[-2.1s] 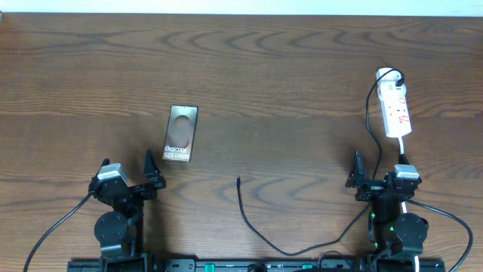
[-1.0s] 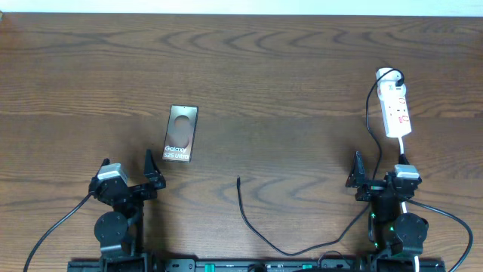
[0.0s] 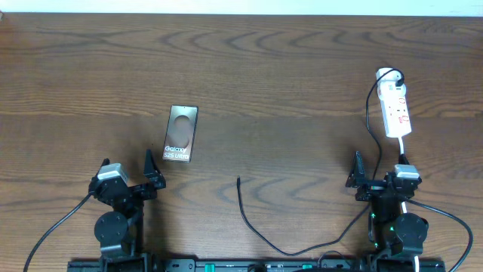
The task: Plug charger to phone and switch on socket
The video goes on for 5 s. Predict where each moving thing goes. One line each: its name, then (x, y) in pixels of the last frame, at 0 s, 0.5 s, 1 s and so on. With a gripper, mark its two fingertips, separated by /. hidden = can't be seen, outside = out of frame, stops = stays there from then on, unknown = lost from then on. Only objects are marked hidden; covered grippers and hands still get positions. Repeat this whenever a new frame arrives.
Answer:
robot's left gripper: (109, 159)/(149, 152) (109, 159)/(149, 152) (109, 159)/(149, 152) (110, 156)/(151, 150) (104, 123)/(148, 116) (145, 113)/(160, 112) (152, 118)/(189, 120) (160, 115)/(195, 116) (163, 118)/(196, 119) (164, 134)/(197, 135) (163, 131)/(195, 133)

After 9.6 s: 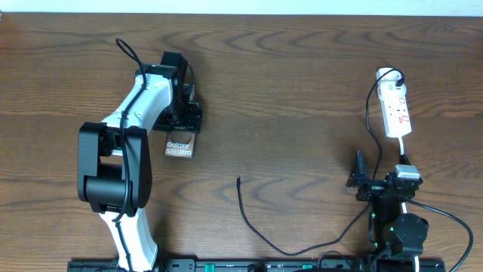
Galaxy phone: (183, 129) (220, 122) (239, 112) (237, 107) (233, 104) (233, 104) (233, 104) (233, 104) (233, 103) (233, 102) (228, 104)
robot's left gripper: (172, 129)/(196, 132) (214, 126)/(233, 119) (239, 122)/(248, 98) (231, 116)/(236, 87) (231, 116)/(236, 87) (231, 116)/(236, 87) (231, 116)/(236, 87) (231, 116)/(236, 87) (231, 116)/(236, 86) (232, 115)/(236, 85) (227, 118)/(234, 90)

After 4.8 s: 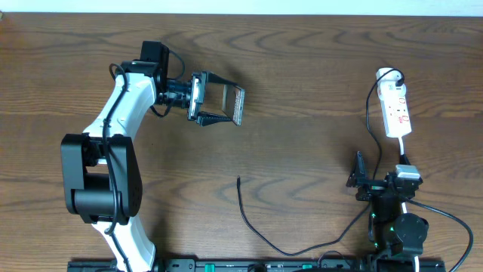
Galaxy phone: (233, 102) (223, 107) (213, 113) (216, 109) (214, 109) (212, 110) (222, 114) (231, 118) (238, 120) (239, 120) (244, 114)
robot's left gripper: (231, 115)/(236, 86) (214, 120)/(227, 98) (206, 120)/(222, 102) (210, 116)/(225, 97) (210, 117)/(224, 96) (207, 122)/(217, 97) (219, 129)/(228, 103) (227, 130)/(236, 105) (238, 133)/(247, 107) (237, 132)/(246, 107) (232, 129)/(244, 98)
robot's right gripper: (359, 153)/(400, 156) (359, 153)/(400, 156) (359, 152)/(400, 155) (349, 142)/(387, 136) (310, 91)/(325, 88) (251, 108)/(263, 110) (232, 113)/(247, 117) (231, 114)/(245, 119) (237, 115)/(246, 118) (241, 117)/(242, 117) (250, 112)/(250, 112)

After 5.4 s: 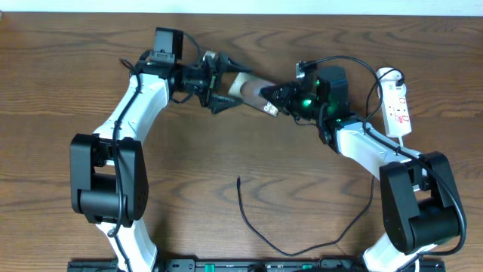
Galaxy phone: (255, 94) (255, 74) (252, 68) (247, 66) (241, 69) (235, 72) (222, 68) (209, 63) (171, 73) (147, 73) (140, 74)
robot's left gripper: (241, 99)/(250, 70) (242, 84)/(249, 56) (235, 79)/(243, 51) (226, 68)/(236, 41) (226, 66)/(235, 38) (230, 60)/(235, 46) (232, 54)/(232, 53) (201, 46)/(201, 45) (175, 49)/(175, 48) (148, 47)/(147, 46) (140, 49)/(140, 49)
robot's right gripper: (262, 90)/(262, 90) (264, 73)/(264, 73) (269, 66)/(269, 67) (246, 71)/(246, 71) (241, 71)/(241, 71) (239, 72)/(239, 72) (240, 70)/(240, 71) (258, 48)/(250, 80) (235, 97)/(248, 113) (228, 172)/(257, 175) (228, 191)/(260, 188)

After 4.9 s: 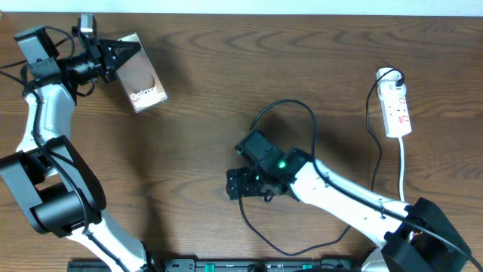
Galaxy phone: (140, 73) (141, 76) (141, 76) (140, 76) (138, 76) (137, 76) (137, 76) (137, 76) (137, 76) (143, 76) (159, 69)
black charger cable: (356, 219) (356, 219) (356, 219) (356, 219) (356, 219) (356, 219) (356, 219) (339, 213) (341, 212) (334, 209) (328, 198)
robot's left gripper: (140, 47)/(139, 47) (141, 51)/(141, 50) (141, 51)/(141, 50) (136, 51)/(136, 50) (136, 51)/(136, 50) (136, 51)/(136, 50) (136, 51)/(136, 50) (136, 51)/(136, 50) (136, 51)/(136, 50) (145, 51)/(144, 50) (170, 48)/(170, 48)
robot's right gripper: (228, 189)/(261, 187) (228, 192)/(257, 192) (228, 188)/(250, 188) (229, 185)/(245, 185) (235, 182)/(240, 182) (236, 183)/(240, 183) (238, 185)/(239, 185) (205, 169)/(205, 169) (217, 150)/(217, 150) (203, 152)/(203, 152) (194, 129)/(194, 129)

